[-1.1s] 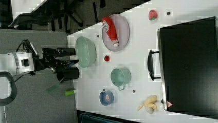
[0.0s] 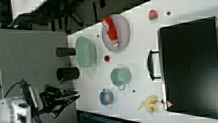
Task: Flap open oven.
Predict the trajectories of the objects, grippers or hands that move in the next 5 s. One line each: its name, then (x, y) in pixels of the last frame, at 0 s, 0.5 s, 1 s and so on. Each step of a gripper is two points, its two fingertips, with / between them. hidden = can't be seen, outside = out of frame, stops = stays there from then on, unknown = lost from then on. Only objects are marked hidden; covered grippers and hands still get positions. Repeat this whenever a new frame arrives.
oven door with black handle: (159, 65) (159, 65) (159, 65) (159, 65) (159, 65) (159, 65) (156, 64) (154, 64) stops
robot gripper: (78, 92)/(80, 96) (102, 80)/(104, 84) (127, 72)/(129, 74) (157, 71)/(157, 73) (159, 69)/(159, 71) (159, 68)/(159, 69) (154, 66)/(154, 67) (149, 65)/(149, 67) (146, 68)/(146, 70) (138, 65)/(138, 66) (128, 62)/(127, 64)

